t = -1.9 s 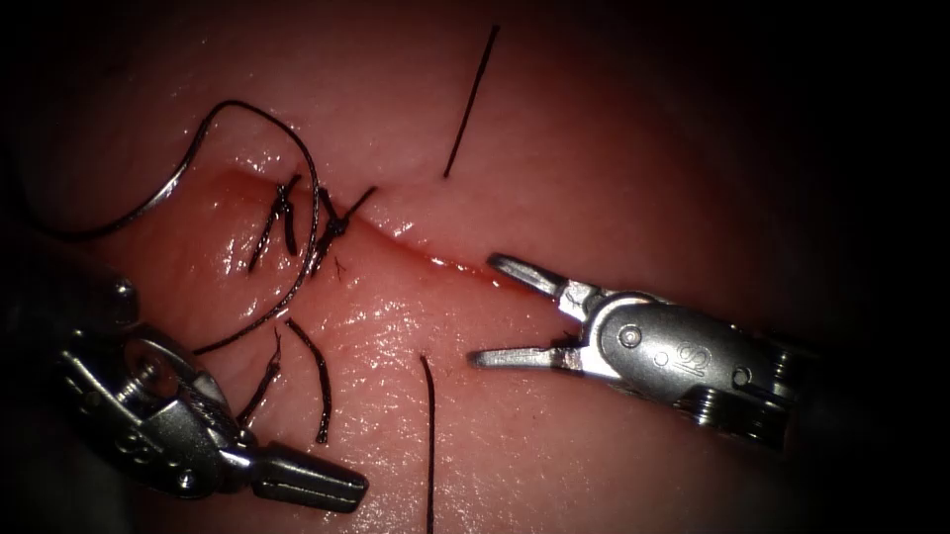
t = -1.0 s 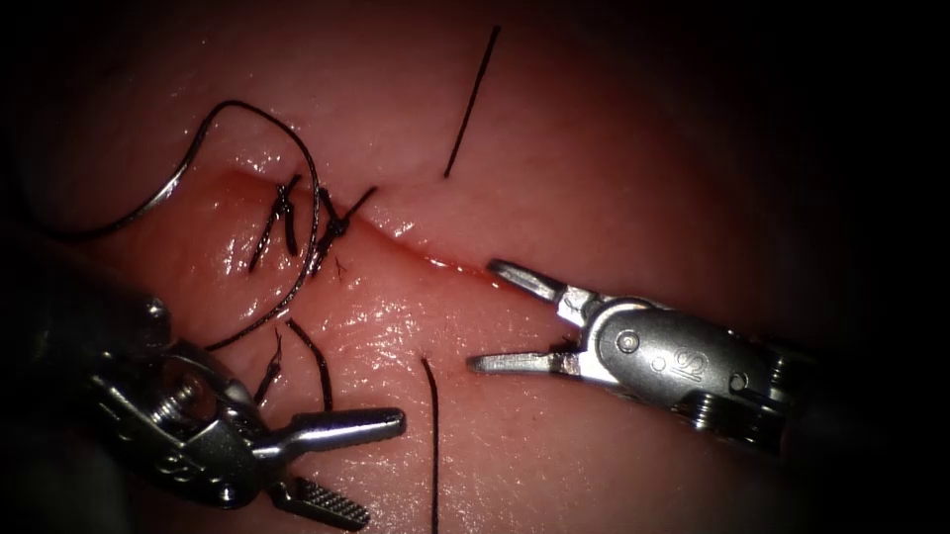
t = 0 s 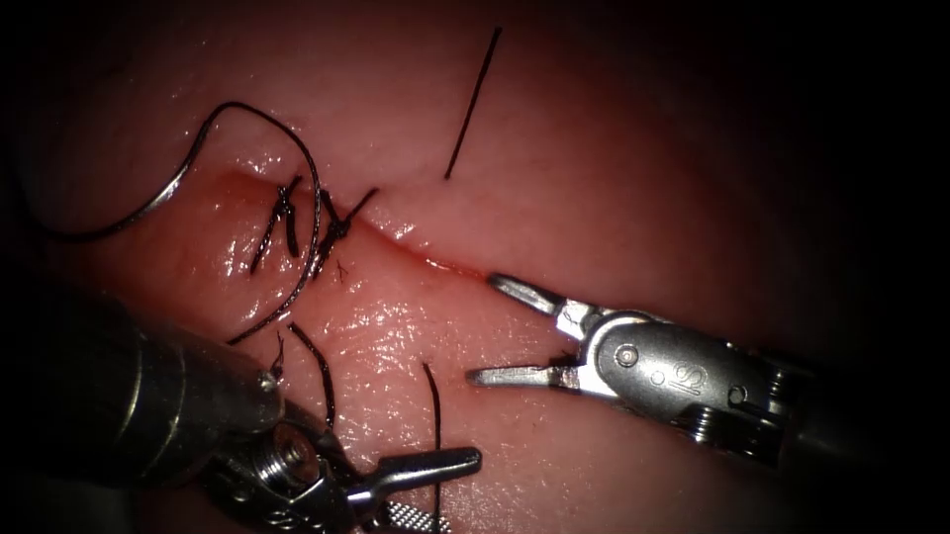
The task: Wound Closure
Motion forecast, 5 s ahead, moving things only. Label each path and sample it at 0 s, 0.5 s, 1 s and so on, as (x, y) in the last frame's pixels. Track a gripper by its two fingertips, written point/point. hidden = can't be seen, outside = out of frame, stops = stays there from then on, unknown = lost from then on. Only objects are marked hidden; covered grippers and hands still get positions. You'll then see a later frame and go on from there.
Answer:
black suture thread: (429, 368) (428, 368) (427, 368) (436, 366) (442, 356) (439, 356) (436, 356) (432, 357) (430, 359) (438, 351) (455, 321)
left gripper: (479, 460)/(450, 530) (494, 484)/(474, 529) (508, 507)/(499, 528) (509, 479)/(499, 500) (485, 444)/(477, 464) (489, 434)/(480, 455) (492, 424)/(483, 446) (496, 417)/(487, 439) (497, 414)/(490, 437) (488, 352)/(454, 481) (482, 351)/(451, 492)
right gripper: (488, 277)/(466, 377) (488, 280)/(467, 378) (488, 282)/(468, 380) (484, 288)/(465, 386) (454, 301)/(451, 398) (435, 310)/(435, 397) (415, 319)/(419, 396) (398, 339)/(402, 384) (396, 352)/(396, 372) (412, 329)/(413, 349) (435, 293)/(435, 311)

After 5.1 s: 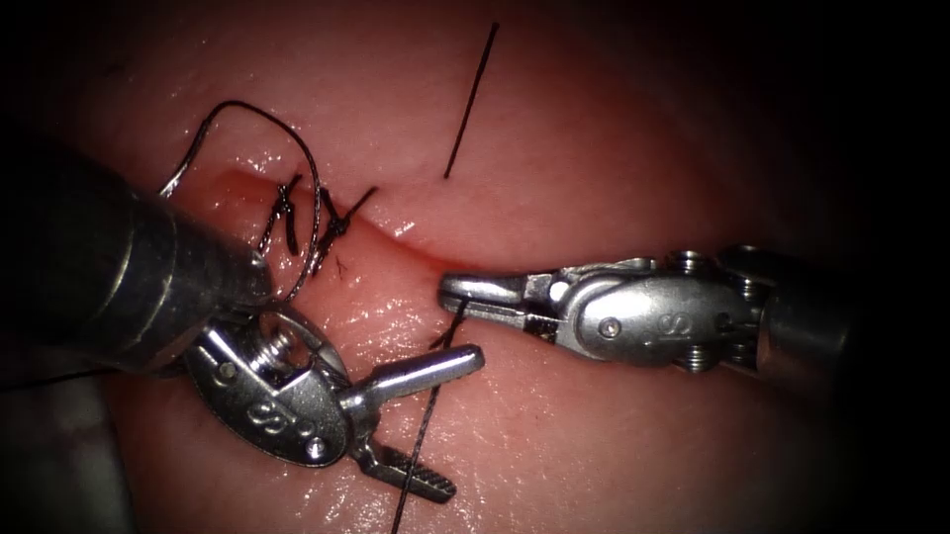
black suture thread: (460, 311) (462, 284) (463, 273) (461, 273) (457, 273) (456, 274) (444, 278) (419, 277) (419, 257) (423, 255) (427, 264)
left gripper: (481, 356)/(453, 492) (482, 374)/(455, 498) (481, 399)/(455, 508) (477, 433)/(457, 514) (469, 460)/(452, 525) (466, 491)/(458, 522) (443, 481)/(434, 508) (381, 444)/(373, 474) (404, 427)/(395, 458) (460, 402)/(451, 435) (490, 380)/(481, 413)
right gripper: (441, 283)/(441, 301) (442, 250)/(442, 267) (444, 234)/(444, 252) (443, 234)/(443, 252) (439, 235)/(439, 253) (438, 240)/(438, 257) (442, 254)/(441, 272) (449, 268)/(446, 310) (457, 222)/(446, 328) (443, 193)/(434, 302) (410, 209)/(408, 318)

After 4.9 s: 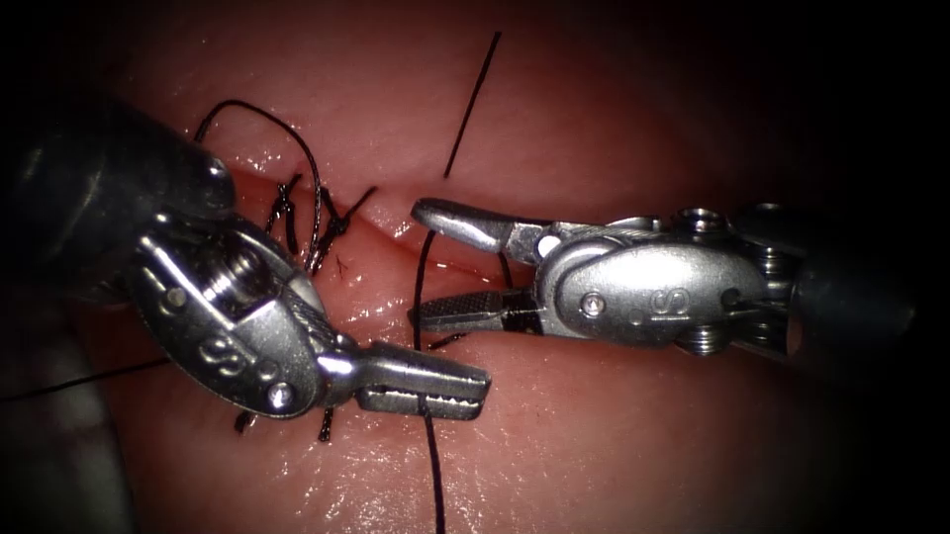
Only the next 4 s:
black suture thread: (426, 263) (430, 266) (432, 281) (432, 285) (442, 280) (454, 274) (461, 272) (457, 275) (454, 278)
left gripper: (488, 381)/(479, 414) (496, 378)/(487, 410) (497, 377)/(488, 408) (498, 367)/(490, 400) (501, 360)/(481, 431) (503, 354)/(471, 472) (506, 359)/(468, 500) (501, 419)/(487, 474) (492, 437)/(482, 472)
right gripper: (413, 209)/(411, 317) (403, 209)/(398, 321) (396, 248)/(394, 291) (396, 256)/(395, 281) (409, 221)/(408, 244) (425, 177)/(424, 198) (434, 152)/(432, 173) (431, 159)/(430, 178) (429, 164)/(428, 183)

